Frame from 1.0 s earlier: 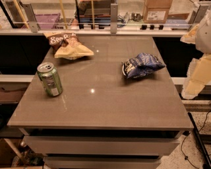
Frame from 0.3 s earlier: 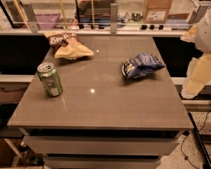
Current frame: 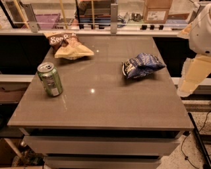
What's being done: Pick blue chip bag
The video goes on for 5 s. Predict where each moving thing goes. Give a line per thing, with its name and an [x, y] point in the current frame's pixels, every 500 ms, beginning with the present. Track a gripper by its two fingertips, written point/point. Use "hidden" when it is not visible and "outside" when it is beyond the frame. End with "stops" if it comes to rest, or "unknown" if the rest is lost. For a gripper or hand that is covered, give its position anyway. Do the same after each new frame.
blue chip bag: [143, 66] [143, 66] [143, 66] [143, 66] [143, 66] [143, 66] [142, 69] [141, 70] [140, 69] [140, 69] [139, 67]
robot gripper: [182, 94]/[179, 35] [170, 85]/[167, 30] [162, 79]/[159, 30] [159, 80]/[153, 37] [156, 81]/[147, 45] [152, 81]/[143, 51] [149, 79]/[143, 56] [147, 77]/[143, 61] [146, 75]/[143, 65] [146, 74]/[144, 64] [146, 71]/[144, 62]

